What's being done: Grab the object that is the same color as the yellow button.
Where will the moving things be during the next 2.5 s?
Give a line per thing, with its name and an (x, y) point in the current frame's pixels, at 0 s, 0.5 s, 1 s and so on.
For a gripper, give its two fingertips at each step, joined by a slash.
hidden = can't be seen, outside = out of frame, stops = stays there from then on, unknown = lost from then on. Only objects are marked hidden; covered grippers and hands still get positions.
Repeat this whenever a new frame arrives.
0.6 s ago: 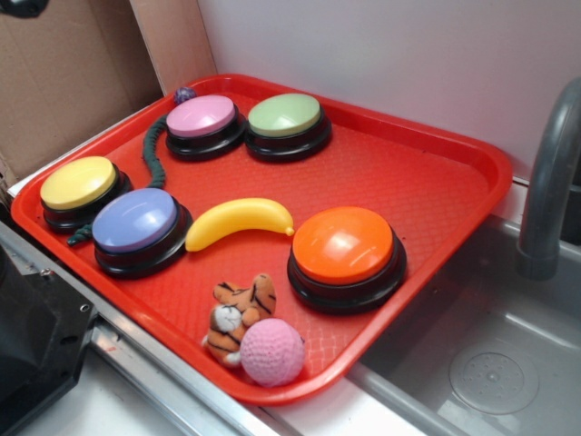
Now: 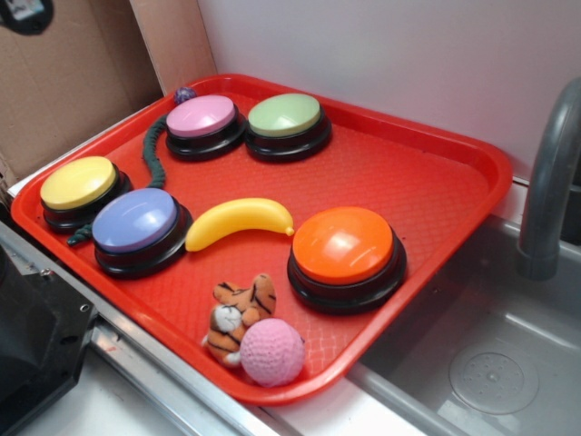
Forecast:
robot's right gripper: (11, 15)/(47, 32) (134, 45)/(136, 74) (210, 94)/(197, 129) (235, 162)/(227, 204) (250, 192)/(246, 236) (258, 206)/(256, 250)

